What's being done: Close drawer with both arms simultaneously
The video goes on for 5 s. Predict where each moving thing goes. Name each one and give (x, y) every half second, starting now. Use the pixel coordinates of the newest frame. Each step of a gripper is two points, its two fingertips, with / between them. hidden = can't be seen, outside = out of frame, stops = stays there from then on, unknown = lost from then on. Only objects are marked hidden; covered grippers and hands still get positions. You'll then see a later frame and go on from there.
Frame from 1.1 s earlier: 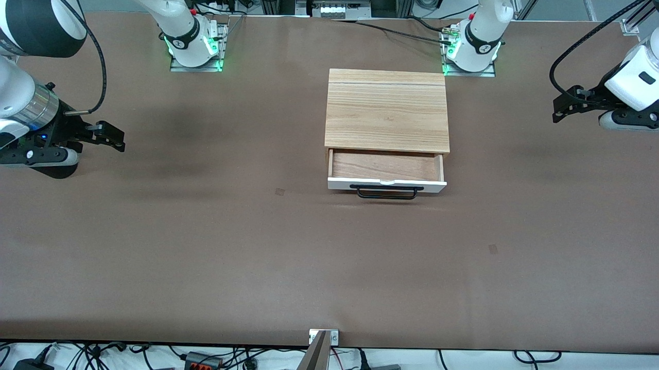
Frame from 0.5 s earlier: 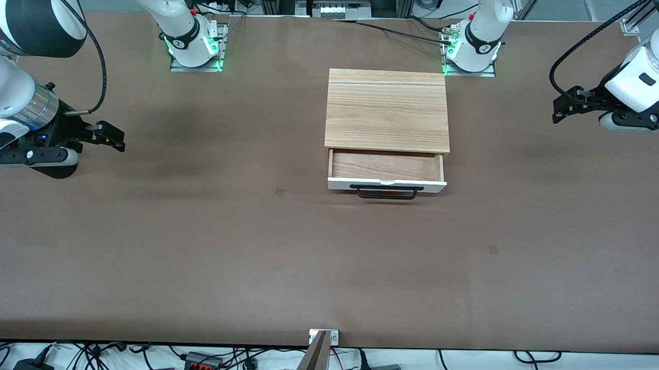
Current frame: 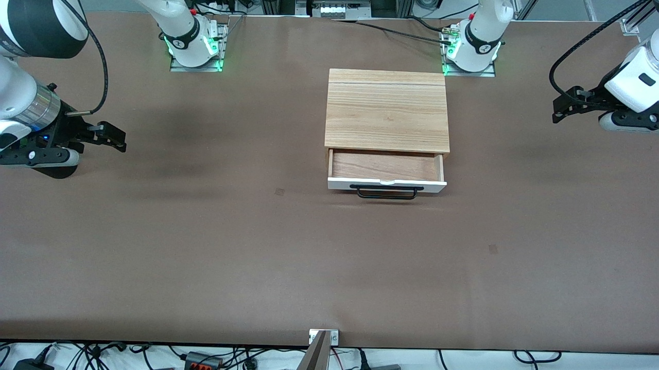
white drawer with black handle: (386, 158) (386, 158) (386, 158) (386, 158) (386, 158) (386, 158) (386, 156) (386, 148) (386, 136) stops
robot's left gripper: (554, 120)/(597, 123) (544, 124)/(584, 127) (536, 153)/(575, 157) (482, 200)/(514, 205) (420, 221)/(448, 226) (399, 205)/(424, 208) (402, 190)/(426, 193) (400, 180)/(424, 183) (398, 163)/(422, 167) (398, 156)/(422, 160) (411, 155)/(435, 161)
robot's right gripper: (85, 149)/(123, 148) (85, 149)/(123, 149) (126, 167)/(163, 162) (200, 188)/(231, 182) (267, 196)/(296, 190) (296, 201)/(322, 199) (316, 193)/(342, 190) (319, 179)/(345, 176) (318, 162)/(344, 158) (318, 157)/(344, 153) (291, 187)/(319, 186)

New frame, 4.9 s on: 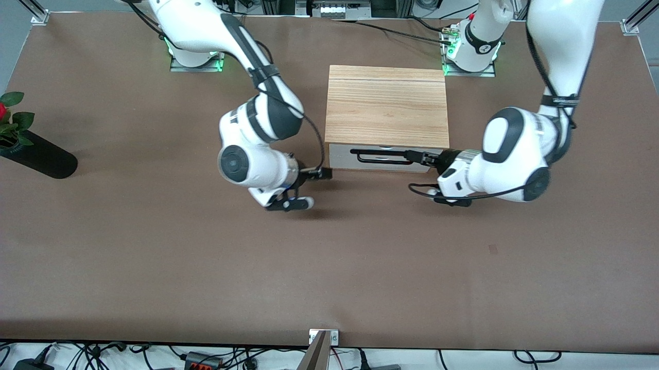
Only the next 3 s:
robot's left gripper: (405, 154)/(429, 159) (453, 173)/(483, 181) (510, 174)/(551, 181) (552, 146)/(595, 150) (540, 132)/(579, 134) stops
robot's right gripper: (300, 178)/(327, 176) (231, 201)/(261, 204) (139, 201)/(170, 211) (85, 180)/(123, 185) (87, 147)/(126, 147) (90, 136)/(129, 136) (89, 137)/(128, 136)

